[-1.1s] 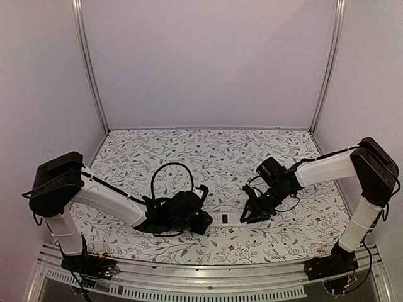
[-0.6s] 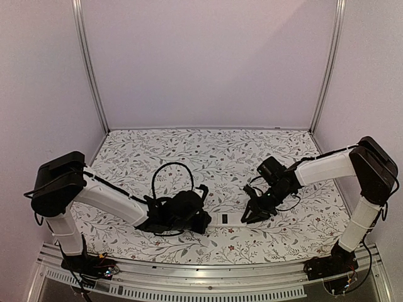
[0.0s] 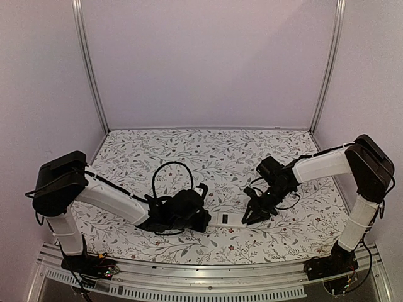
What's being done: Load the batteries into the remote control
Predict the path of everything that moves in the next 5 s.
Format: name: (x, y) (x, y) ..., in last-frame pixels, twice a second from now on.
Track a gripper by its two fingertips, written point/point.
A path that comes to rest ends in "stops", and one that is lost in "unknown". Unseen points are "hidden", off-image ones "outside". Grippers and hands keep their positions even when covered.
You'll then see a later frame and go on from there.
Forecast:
white and red remote control: (227, 220) (227, 220) (225, 220) (222, 220) (222, 226) (221, 226) (222, 226) (225, 227) stops
robot's left gripper: (208, 219)/(211, 219) (208, 217)/(211, 218) (198, 209)/(204, 210) (192, 217)/(195, 218) (209, 220)/(211, 221) (183, 215)/(192, 218) (197, 218)/(206, 221) (204, 229)/(210, 232) (206, 229)/(210, 231) (205, 229)/(214, 232) (207, 204)/(224, 221)
robot's right gripper: (243, 222)/(246, 223) (243, 223)/(246, 224) (240, 218)/(243, 219) (239, 217)/(243, 218) (237, 217)/(240, 218) (238, 219)/(241, 220) (238, 220)/(244, 222) (239, 220)/(244, 222) (240, 221)/(244, 223) (240, 222)/(245, 224) (247, 208)/(255, 212)

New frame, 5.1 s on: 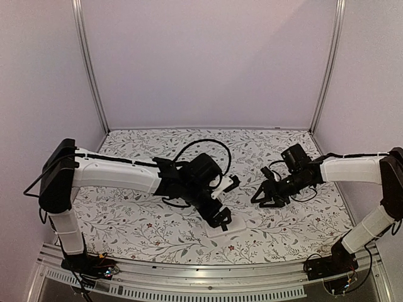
white and red remote control: (226, 227) (226, 227) (226, 227) (235, 205) (244, 183) (243, 182) (242, 181) (242, 192) (242, 211) (241, 216) (240, 216)
robot's left gripper: (215, 204)/(230, 223) (222, 219)/(231, 237) (224, 220)/(230, 232) (233, 191)/(238, 202) (245, 177)/(246, 188) (245, 176)/(245, 186) (229, 165)/(232, 181) (173, 152)/(191, 159) (163, 167)/(183, 172) (166, 173)/(186, 178) (165, 174)/(185, 178)
robot's right gripper: (252, 201)/(260, 205) (270, 172)/(285, 176) (279, 175)/(290, 177) (275, 173)/(279, 172) (260, 174)/(255, 165) (248, 170)/(245, 163) (246, 168)/(245, 163) (231, 176)/(242, 174) (228, 202)/(241, 197) (227, 208)/(240, 204) (221, 209)/(241, 203)

